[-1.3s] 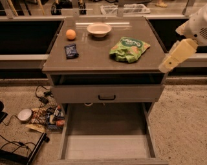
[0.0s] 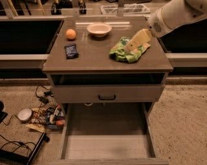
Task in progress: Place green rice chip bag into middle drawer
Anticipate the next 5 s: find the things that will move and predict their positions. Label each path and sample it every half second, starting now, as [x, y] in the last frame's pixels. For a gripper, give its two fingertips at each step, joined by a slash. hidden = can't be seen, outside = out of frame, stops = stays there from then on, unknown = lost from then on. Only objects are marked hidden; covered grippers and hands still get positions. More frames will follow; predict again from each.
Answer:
green rice chip bag: [129, 50] [129, 50] [129, 50] [129, 50] [129, 49] [129, 49] [129, 48] [129, 48] [129, 48] [129, 48] [130, 45]
robot gripper: [126, 52]/[126, 49] [113, 54]/[116, 48] [109, 58]/[116, 48] [109, 60]/[118, 48] [111, 58]/[118, 48] [112, 57]/[119, 48] [113, 56]/[119, 48] [113, 56]/[119, 48] [113, 56]/[119, 49] [113, 56]/[118, 49] [115, 53]/[120, 46]

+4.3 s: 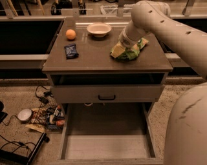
green rice chip bag: [129, 48] [129, 46] [131, 42] [148, 18] [164, 1] [165, 9] [157, 26] [150, 44] [146, 47] [142, 62] [139, 95]
robot gripper: [113, 56]/[118, 49] [114, 54]/[118, 48] [118, 49]/[122, 42] [138, 21]/[141, 14] [158, 0]/[158, 0] [161, 9]/[162, 5] [154, 32]/[157, 21] [151, 51]/[152, 41] [149, 57]/[150, 46] [148, 75]/[147, 63] [150, 112]/[146, 100]

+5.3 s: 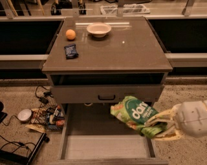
green rice chip bag: [138, 117] [135, 119] [134, 121] [116, 120] [103, 120] [97, 125] [93, 130] [91, 133] [91, 134] [90, 136] [92, 144]
robot gripper: [151, 137]/[145, 124] [147, 139]/[141, 127] [145, 141]/[139, 129] [127, 137]/[121, 126] [113, 134]/[108, 125] [106, 137]/[101, 128] [102, 141]/[97, 132] [99, 143]/[95, 135] [98, 144]/[94, 137] [101, 146]/[91, 133] [108, 154]/[86, 125]

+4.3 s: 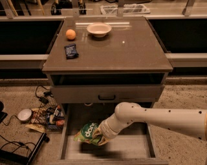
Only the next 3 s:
green rice chip bag: [90, 134] [92, 141] [92, 144] stops
robot gripper: [98, 144]/[93, 135] [105, 151]/[88, 128] [110, 156]/[86, 124] [110, 160]/[83, 127] [117, 160]/[85, 124] [127, 153]/[96, 111] [137, 134]/[116, 86]

